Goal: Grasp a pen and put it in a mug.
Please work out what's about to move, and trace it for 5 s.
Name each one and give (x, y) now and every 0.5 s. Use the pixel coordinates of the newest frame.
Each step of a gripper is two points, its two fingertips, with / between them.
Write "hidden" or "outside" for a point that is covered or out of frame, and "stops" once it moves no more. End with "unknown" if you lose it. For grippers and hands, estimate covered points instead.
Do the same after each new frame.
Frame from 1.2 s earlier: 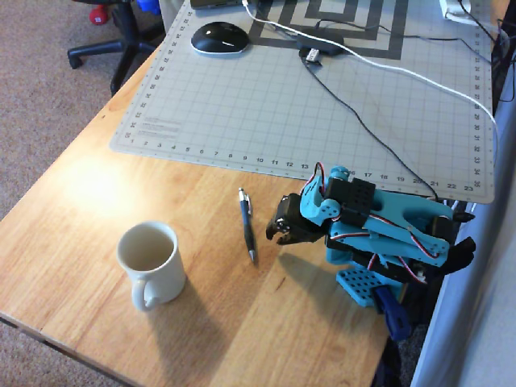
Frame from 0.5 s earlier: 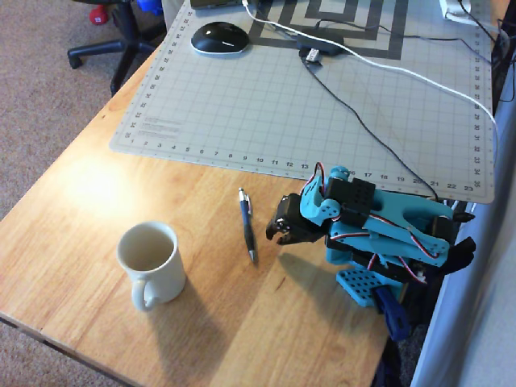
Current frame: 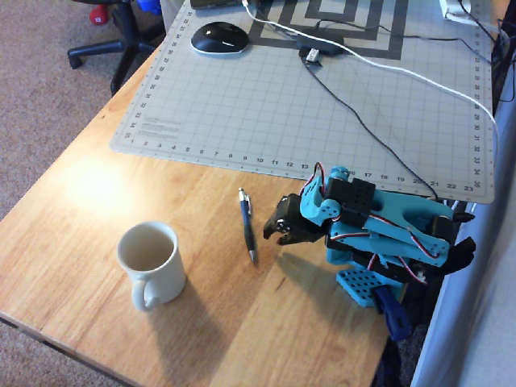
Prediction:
blue and black pen: (248, 226) (248, 226) (248, 226) (248, 226) (248, 226) (248, 226) (248, 226) (238, 222) (204, 210) (156, 195) (117, 193)
gripper: (276, 242)/(269, 239) (273, 233)/(261, 230) (235, 219)/(223, 219) (238, 227)/(217, 227) (249, 224)/(229, 226) (257, 223)/(237, 224) (259, 225)/(240, 227) (248, 223)/(245, 223) (201, 190)/(197, 189) (147, 160)/(145, 161) (108, 199)/(107, 202)

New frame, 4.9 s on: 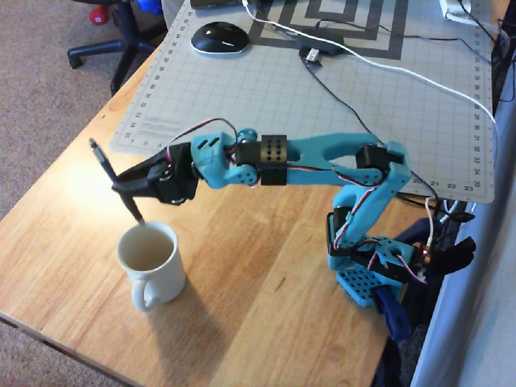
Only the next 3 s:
blue and black pen: (118, 182) (112, 236) (122, 226) (164, 260) (156, 263) stops
gripper: (114, 182)/(113, 185) (109, 236)/(108, 239) (119, 222)/(117, 227) (142, 216)/(138, 231) (179, 185)/(178, 186) (207, 190)/(206, 190) (245, 224)/(244, 223)

